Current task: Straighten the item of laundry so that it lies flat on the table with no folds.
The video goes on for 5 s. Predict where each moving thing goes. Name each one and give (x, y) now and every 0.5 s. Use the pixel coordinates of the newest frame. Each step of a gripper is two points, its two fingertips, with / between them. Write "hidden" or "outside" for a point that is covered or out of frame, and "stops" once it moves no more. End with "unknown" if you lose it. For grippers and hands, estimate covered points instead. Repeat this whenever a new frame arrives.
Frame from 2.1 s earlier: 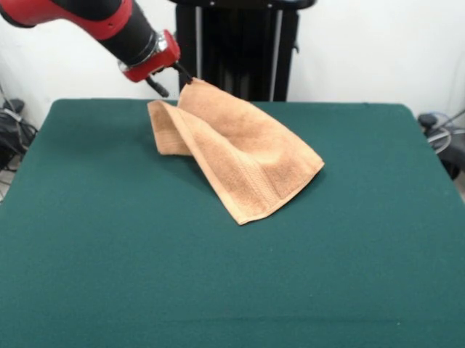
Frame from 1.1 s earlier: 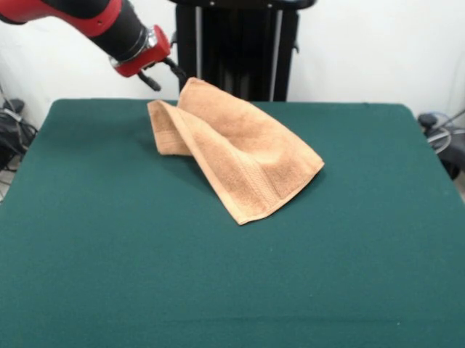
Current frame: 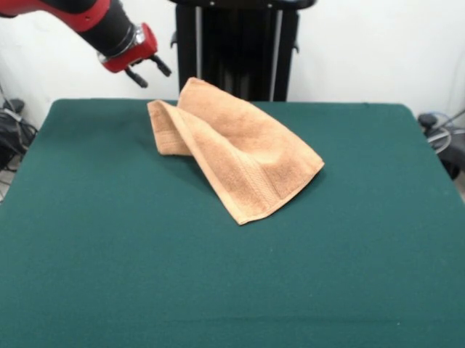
gripper: (168, 75)/(151, 85) (158, 68)/(141, 77) (158, 75)/(142, 83) (160, 79)/(143, 88) (163, 83)/(147, 91) (169, 84)/(153, 93) (173, 85)/(157, 95) (194, 76)/(180, 87) (211, 60)/(199, 73) (214, 66)/(204, 80) (212, 78)/(201, 92)

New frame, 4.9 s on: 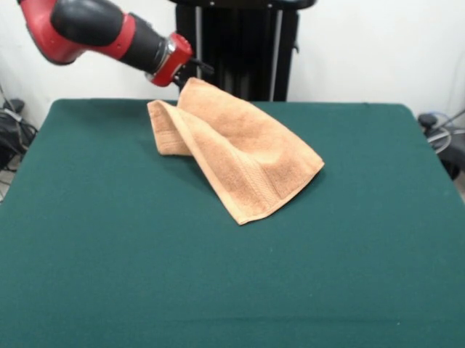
gripper: (213, 74)/(202, 88) (210, 84)/(199, 98) (208, 84)/(198, 98) (208, 83)/(198, 98) (205, 83)/(196, 98) (196, 82)/(186, 97) (195, 81)/(185, 96) (195, 77)/(185, 92) (189, 75)/(180, 90) (183, 71)/(173, 86) (181, 68)/(170, 83)

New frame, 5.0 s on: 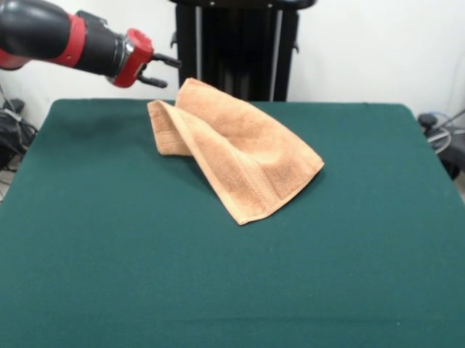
gripper: (181, 68)/(171, 84) (180, 66)/(169, 81) (173, 54)/(163, 70) (171, 41)/(160, 58) (184, 48)/(174, 65) (192, 60)/(182, 78) (192, 76)/(182, 93) (189, 88)/(179, 105) (187, 98)/(177, 114) (190, 101)/(180, 117) (190, 103)/(181, 119)

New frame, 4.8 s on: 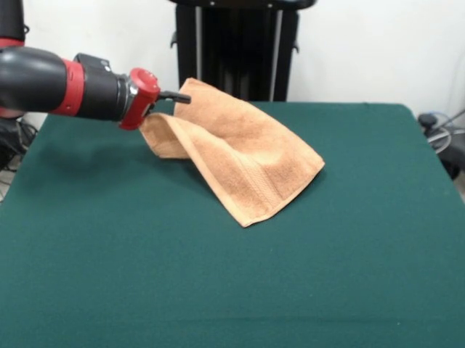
gripper: (191, 102)/(181, 118) (190, 106)/(181, 122) (192, 107)/(183, 122) (186, 101)/(176, 117) (177, 101)/(164, 116) (178, 95)/(165, 111) (185, 99)/(172, 114) (191, 104)/(177, 118) (200, 110)/(185, 125) (198, 123)/(183, 137) (195, 133)/(180, 147)

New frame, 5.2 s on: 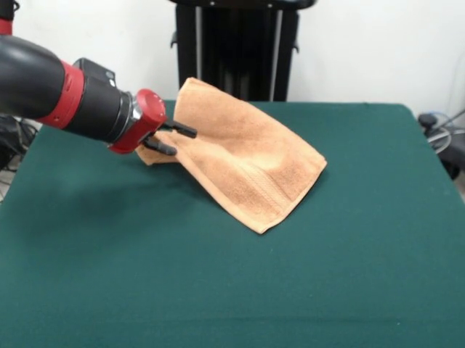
gripper: (195, 136)/(179, 150) (191, 142)/(176, 156) (186, 150)/(172, 163) (184, 144)/(170, 158) (175, 130)/(161, 143) (173, 111)/(159, 125) (179, 104)/(164, 118) (182, 102)/(168, 116) (186, 103)/(172, 118) (188, 116)/(174, 130) (190, 126)/(176, 140)

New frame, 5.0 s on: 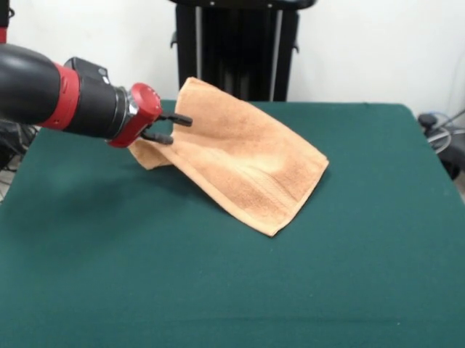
gripper: (190, 125)/(176, 139) (189, 135)/(175, 149) (188, 145)/(175, 159) (189, 147)/(175, 160) (188, 147)/(174, 161) (185, 156)/(171, 169) (187, 171)/(173, 185) (186, 175)/(173, 192) (190, 177)/(176, 196) (187, 164)/(171, 183) (179, 137)/(163, 157)

